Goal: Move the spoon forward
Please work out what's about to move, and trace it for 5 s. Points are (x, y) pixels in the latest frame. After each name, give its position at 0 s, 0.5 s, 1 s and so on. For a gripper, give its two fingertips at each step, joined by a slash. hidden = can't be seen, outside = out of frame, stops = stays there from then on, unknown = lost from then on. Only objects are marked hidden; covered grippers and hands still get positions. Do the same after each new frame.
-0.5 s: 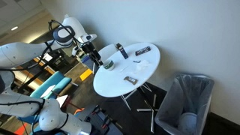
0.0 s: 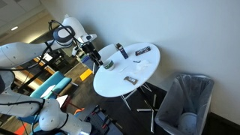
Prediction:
white plastic spoon: (124, 69) (124, 69) (124, 69) (124, 69) (124, 69) (125, 69) (123, 67) (116, 67) (106, 72) (107, 80) (110, 87)
gripper: (103, 65)/(99, 66) (112, 59)/(109, 57) (123, 63)/(120, 60) (126, 69)/(123, 65) (128, 68)/(125, 65) (128, 68)/(126, 65) (127, 66)/(127, 66) (119, 64)/(119, 64) (107, 70)/(107, 70) (111, 79)/(111, 78) (114, 87)/(114, 86)

